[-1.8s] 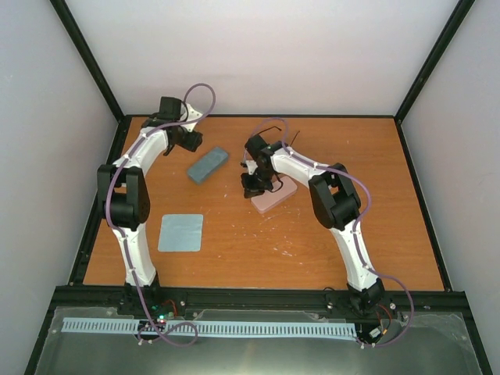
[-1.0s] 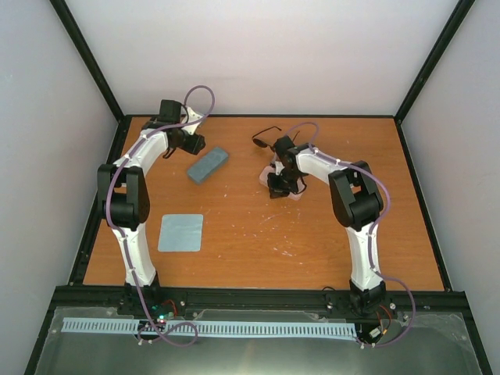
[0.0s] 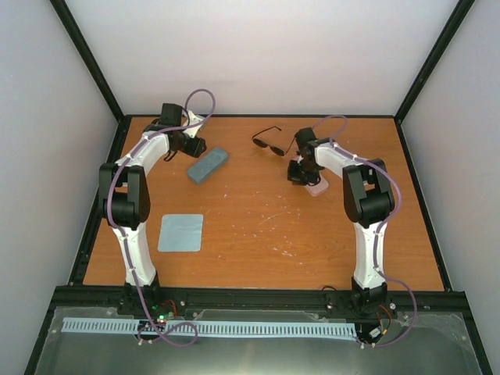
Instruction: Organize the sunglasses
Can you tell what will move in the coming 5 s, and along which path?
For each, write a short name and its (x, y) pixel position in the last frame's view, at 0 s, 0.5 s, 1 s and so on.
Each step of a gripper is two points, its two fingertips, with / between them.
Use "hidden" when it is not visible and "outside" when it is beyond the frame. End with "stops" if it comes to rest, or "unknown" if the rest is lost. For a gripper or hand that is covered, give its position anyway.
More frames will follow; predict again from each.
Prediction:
pink glasses case: (311, 177) (323, 171) (327, 169) stops
grey-blue glasses case with green lining: (208, 165) (208, 165) (208, 165) (208, 165) (211, 165) (230, 150) (245, 138) (252, 139) (254, 140) (257, 141) (259, 143)
robot's left gripper: (193, 144)/(205, 149) (190, 152)/(210, 164) (197, 161)/(215, 176) (193, 162)/(211, 177) (200, 170)/(211, 178) (223, 150)/(230, 155) (251, 154)/(249, 156) (254, 152)/(250, 153) (255, 152)/(251, 153) stops
robot's right gripper: (294, 184)/(294, 184) (319, 182)/(322, 184) (317, 180)/(327, 184) (316, 179)/(326, 183) (314, 177)/(324, 181) (294, 155)/(304, 160) (262, 143)/(267, 147) (259, 139)/(262, 141) (258, 139)/(261, 141) (254, 144)/(258, 145) (256, 143)/(260, 145)

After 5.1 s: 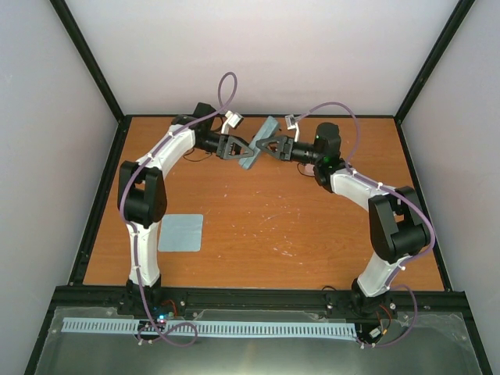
grey-blue glasses case with green lining: (259, 143) (259, 145) (261, 148) (259, 147) (259, 145) (259, 143) (255, 147) (229, 183) stops
robot's left gripper: (258, 154)/(252, 154) (253, 151)/(252, 154) (248, 150)/(249, 153) (239, 144)/(241, 147) (243, 150)/(243, 154) (249, 153)/(249, 153) (245, 146)/(245, 147) (213, 176)/(213, 179) (217, 172)/(217, 175) (220, 172)/(221, 176) (219, 168)/(222, 184)
robot's right gripper: (257, 144)/(261, 145) (257, 146)/(261, 148) (261, 150)/(266, 152) (261, 153)/(267, 154) (261, 148)/(266, 150) (261, 148)/(266, 149) (267, 152)/(279, 155) (305, 157)/(323, 165) stops

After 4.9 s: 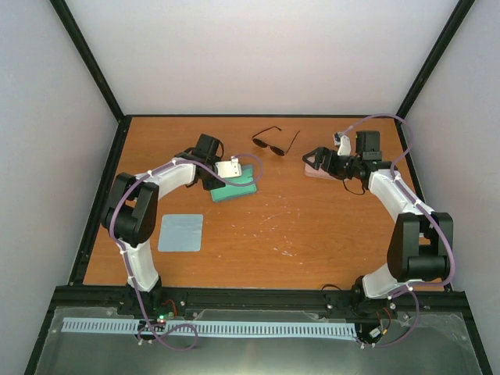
robot's left gripper: (220, 169)/(222, 184) (221, 146)/(230, 172) (222, 115)/(236, 137) (201, 122)/(215, 138) (155, 175)/(165, 187) (154, 203)/(167, 215) (143, 201)/(158, 209) (136, 200)/(151, 205) (136, 199)/(151, 204) (137, 199)/(151, 204) (147, 198)/(159, 205)
robot's right gripper: (304, 158)/(321, 166) (303, 158)/(320, 168) (285, 142)/(296, 149) (263, 138)/(273, 143) (224, 184)/(235, 180) (206, 221)/(220, 214) (199, 216)/(214, 209) (196, 225)/(209, 218) (199, 224)/(207, 219) (201, 220)/(201, 220) (215, 218)/(215, 217)

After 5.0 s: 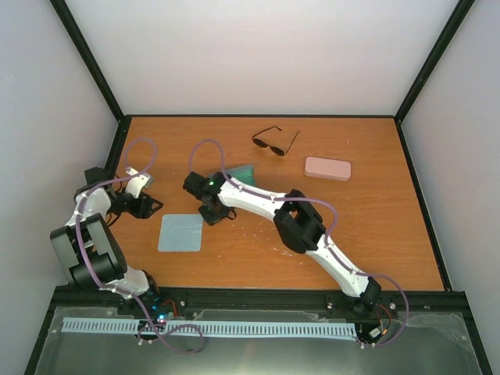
light blue cleaning cloth: (180, 233) (180, 233) (180, 233) (180, 233) (180, 233) (180, 233) (182, 233) (193, 236) (218, 239) (237, 237) (243, 237)
robot's left gripper: (150, 198)/(162, 205) (155, 214)/(167, 224) (152, 212)/(163, 221) (153, 210)/(164, 220) (141, 193)/(160, 203) (132, 182)/(153, 189) (134, 186)/(155, 193) (135, 185)/(156, 193) (168, 189)/(185, 201) (198, 197)/(211, 211) (201, 200)/(214, 212)
robot's right gripper: (218, 217)/(218, 217) (216, 215)/(222, 211) (211, 210)/(219, 206) (203, 213)/(215, 205) (185, 222)/(187, 219) (193, 238)/(195, 236) (195, 241)/(197, 239) (209, 242)/(209, 241) (238, 245)/(238, 244) (253, 241)/(254, 240) (255, 211)/(264, 207)

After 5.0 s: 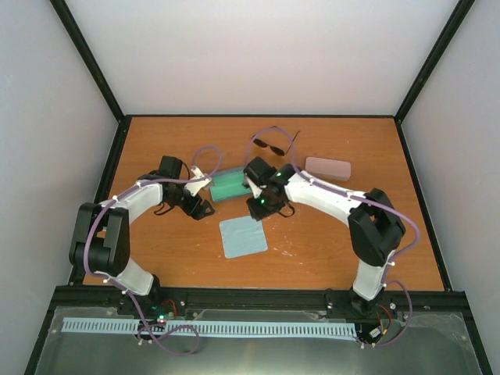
robot's left gripper: (201, 200)/(214, 212) (198, 199)/(213, 211) (198, 199)/(212, 210) (198, 198)/(213, 209) (203, 200)/(217, 212) (209, 206)/(222, 219) (213, 213)/(224, 227) (219, 217)/(225, 226) (223, 227)/(223, 227) stops

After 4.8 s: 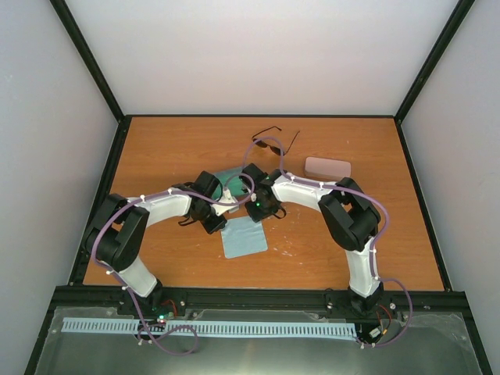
light blue cleaning cloth: (243, 237) (243, 237) (242, 233) (242, 227) (242, 230) (242, 234) stops
robot's left gripper: (223, 227)/(223, 227) (223, 226)/(223, 226) (222, 221)/(222, 221) (226, 211)/(226, 211) (224, 216)/(224, 216) (224, 223)/(224, 223) (225, 232)/(227, 235) (223, 239)/(224, 242) (226, 228)/(228, 231) (221, 218)/(224, 221) (219, 218)/(227, 228)
robot's right gripper: (253, 219)/(262, 214) (255, 217)/(255, 217) (258, 214)/(258, 214) (260, 213)/(260, 213) (258, 224)/(258, 224) (259, 230)/(259, 230) (257, 235)/(257, 235) (259, 242)/(262, 240) (257, 227)/(268, 223) (261, 233)/(270, 229) (261, 233)/(262, 233)

